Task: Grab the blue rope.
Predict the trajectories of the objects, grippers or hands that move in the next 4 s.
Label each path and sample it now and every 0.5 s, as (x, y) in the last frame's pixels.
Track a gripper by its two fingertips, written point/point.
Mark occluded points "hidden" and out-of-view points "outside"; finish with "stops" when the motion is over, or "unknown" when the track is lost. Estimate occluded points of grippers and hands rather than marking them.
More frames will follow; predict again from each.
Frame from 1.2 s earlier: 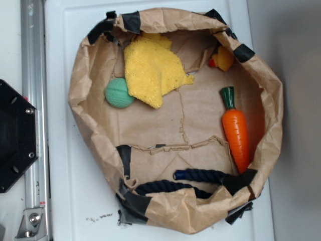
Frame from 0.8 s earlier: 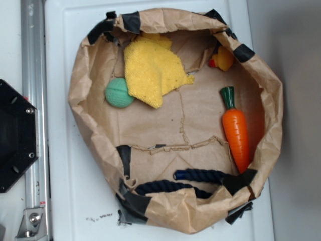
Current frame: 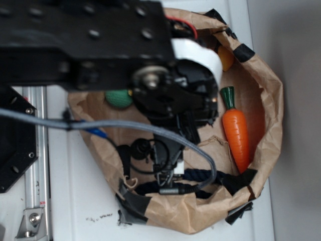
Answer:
dark blue rope: (187, 184) (187, 184) hidden hidden hidden hidden hidden hidden (166, 147)
black robot gripper: (188, 138)/(176, 105) (193, 144)/(185, 111) (193, 173)/(190, 141) (193, 203)/(194, 170) (207, 202)/(209, 185) (206, 179)/(208, 167) (200, 161)/(201, 149) (194, 143)/(194, 131) (190, 133)/(190, 120)

